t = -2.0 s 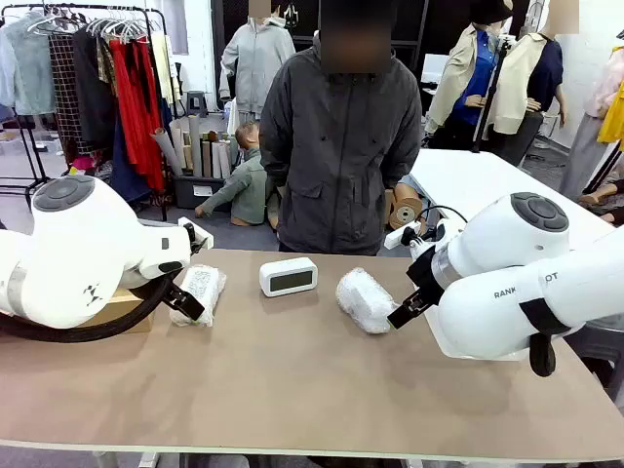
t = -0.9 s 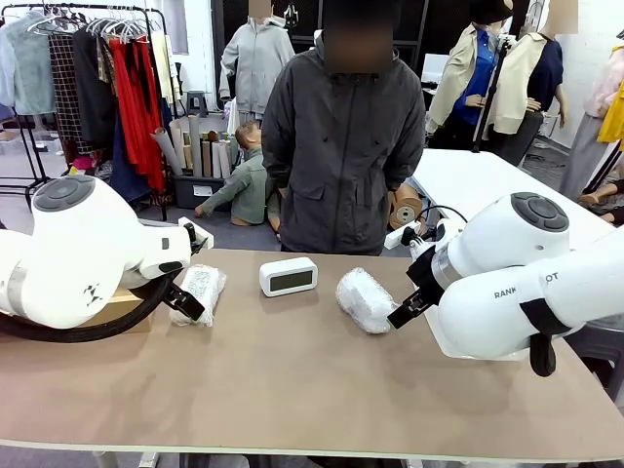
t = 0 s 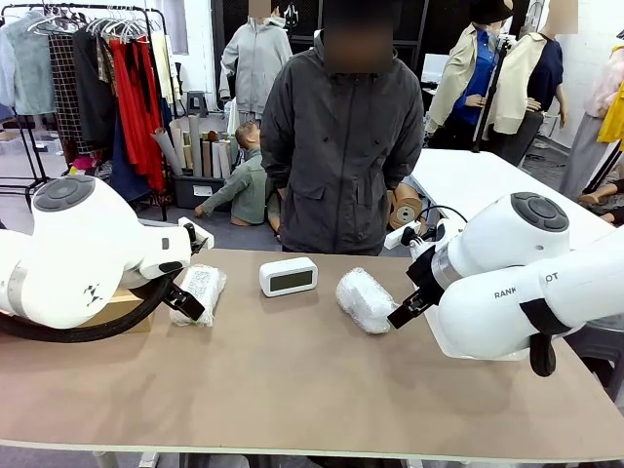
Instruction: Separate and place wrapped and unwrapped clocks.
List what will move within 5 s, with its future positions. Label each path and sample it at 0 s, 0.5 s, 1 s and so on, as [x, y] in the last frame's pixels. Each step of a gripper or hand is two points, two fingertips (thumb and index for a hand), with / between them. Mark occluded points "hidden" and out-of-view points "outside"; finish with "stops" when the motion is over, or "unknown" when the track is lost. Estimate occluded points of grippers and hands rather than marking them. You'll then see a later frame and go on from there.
hand on the left: outside outside outside outside outside outside outside outside outside [267, 244]/[263, 250] [253, 250]/[245, 254]
robot's left gripper: [196, 319]/[164, 297] [201, 321]/[172, 298] [190, 287]/[175, 263] [181, 270]/[173, 247] [182, 267]/[175, 243] [179, 240]/[183, 215] [172, 214]/[180, 192] [166, 199]/[173, 181] [160, 188]/[170, 171] stops
robot's right gripper: [422, 300]/[393, 322] [398, 307]/[371, 331] [389, 288]/[375, 315] [396, 271]/[390, 296] [392, 269]/[386, 296] [383, 220]/[382, 239] [400, 196]/[411, 214] [415, 174]/[425, 192] [429, 161]/[438, 176] stops

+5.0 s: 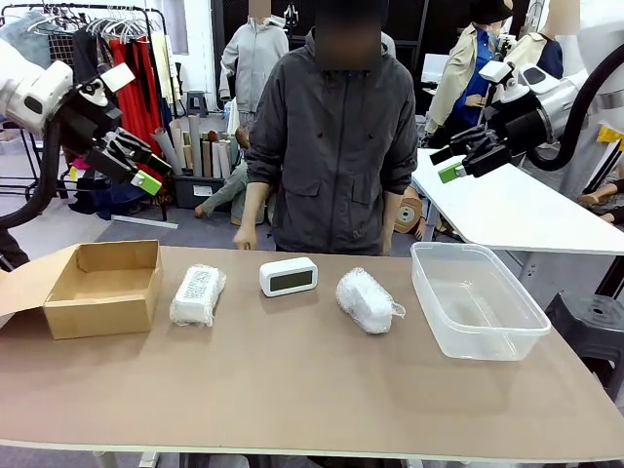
hand on the left: [253, 250]/[245, 254] [227, 227]/[215, 236] [231, 232]/[216, 246] [235, 238]/[216, 255] [235, 237]/[217, 255] [234, 236]/[218, 253] [233, 234]/[218, 251] stops
hand on the right: [381, 254]/[384, 262] [383, 254]/[386, 261] [385, 254]/[387, 261] [386, 254]/[389, 261] [380, 254]/[383, 261] [373, 254]/[376, 261] [366, 254]/[369, 261] [364, 254]/[367, 261] stops
robot's left gripper: [157, 189]/[168, 171] [157, 189]/[168, 171] [157, 189]/[168, 171] [157, 189]/[168, 171] [157, 189]/[168, 171] [168, 197]/[174, 182] [178, 209]/[165, 194] [198, 235]/[179, 217] [198, 234]/[180, 216] [215, 248]/[181, 235] [213, 270]/[175, 256]

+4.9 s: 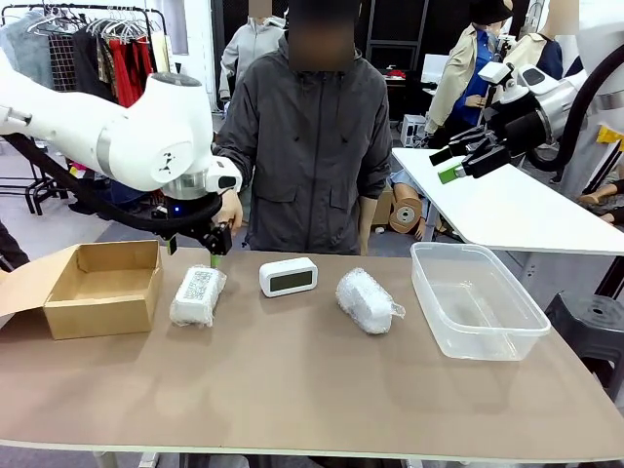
bubble-wrapped clock with label: [198, 294] [198, 294] [198, 294] [198, 294] [197, 295] [196, 296] [195, 297] [190, 272] [182, 248] [165, 225] [149, 202]
hand on the left: [234, 233]/[219, 249] [236, 233]/[219, 247] [237, 234]/[220, 247] [236, 234]/[219, 246] [235, 234]/[218, 246] [246, 231]/[237, 238] [251, 237]/[244, 243] outside outside outside outside
robot's left gripper: [214, 264]/[175, 251] [219, 286]/[183, 274] [221, 289]/[185, 276] [217, 281]/[180, 273] [217, 282]/[180, 277] [216, 288]/[180, 282] [214, 297]/[181, 292] [212, 290]/[182, 286] [205, 245]/[172, 242] [177, 197]/[142, 196] [166, 195]/[130, 194]

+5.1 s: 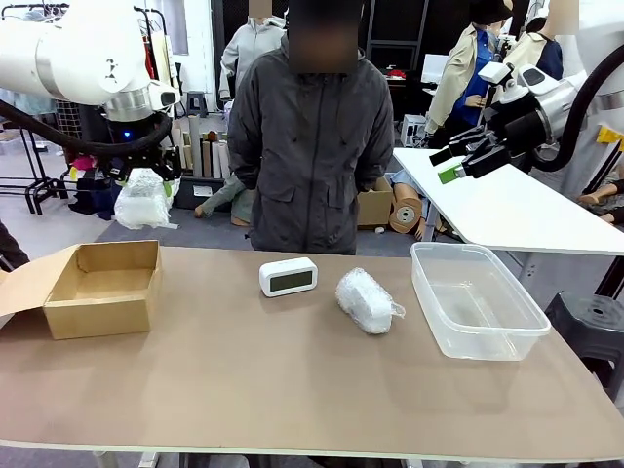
bubble-wrapped clock with label: [145, 198] [145, 198] [141, 186] [147, 151] [150, 138] [144, 147] [129, 167] [115, 220] [113, 224] [107, 232] [95, 247]
robot's left gripper: [167, 195]/[131, 194] [167, 195]/[131, 194] [160, 184]/[123, 183] [168, 143]/[130, 142] [175, 138]/[137, 137] [175, 138]/[137, 137] [154, 164]/[116, 161] [137, 219]/[99, 218] [136, 223]/[98, 221] [129, 236]/[92, 233] [114, 245]/[79, 244]

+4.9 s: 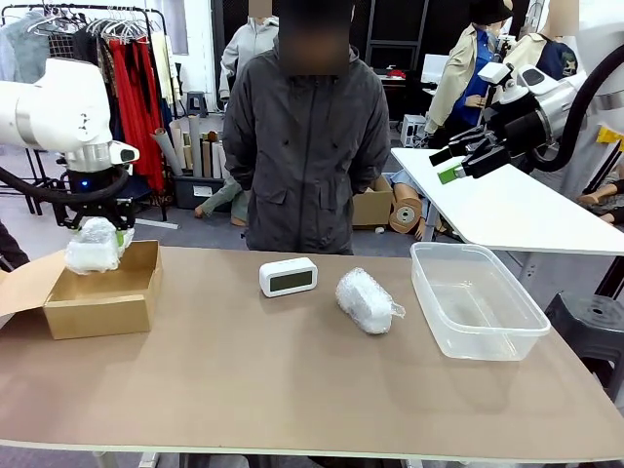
bubble-wrapped clock with label: [97, 245] [87, 255] [89, 263] [91, 273] [93, 281] [92, 282] [97, 286] stops
robot's left gripper: [117, 245]/[81, 244] [105, 254]/[70, 254] [106, 263]/[71, 262] [108, 273]/[73, 272] [111, 281]/[77, 279] [109, 283]/[75, 281] [113, 279]/[70, 276] [119, 264]/[76, 261] [120, 263]/[77, 260] [122, 263]/[80, 260] [149, 237]/[117, 234]

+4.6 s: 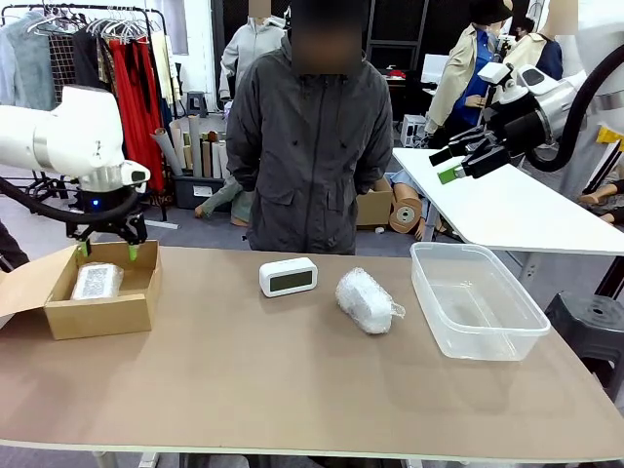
hand on the left: outside outside outside outside outside outside outside [249, 248]/[243, 255] [256, 240]/[250, 247] [275, 214]/[275, 227] [290, 222]/[283, 240]
hand on the right: outside outside outside outside outside outside outside [360, 253]/[362, 261] [370, 253]/[372, 261] [381, 251]/[383, 258] [383, 249]/[384, 256]
robot's left gripper: [127, 260]/[85, 256] [150, 232]/[121, 229] [149, 207]/[143, 199] [156, 187]/[165, 177] [143, 175]/[159, 165] [146, 168]/[157, 153] stops

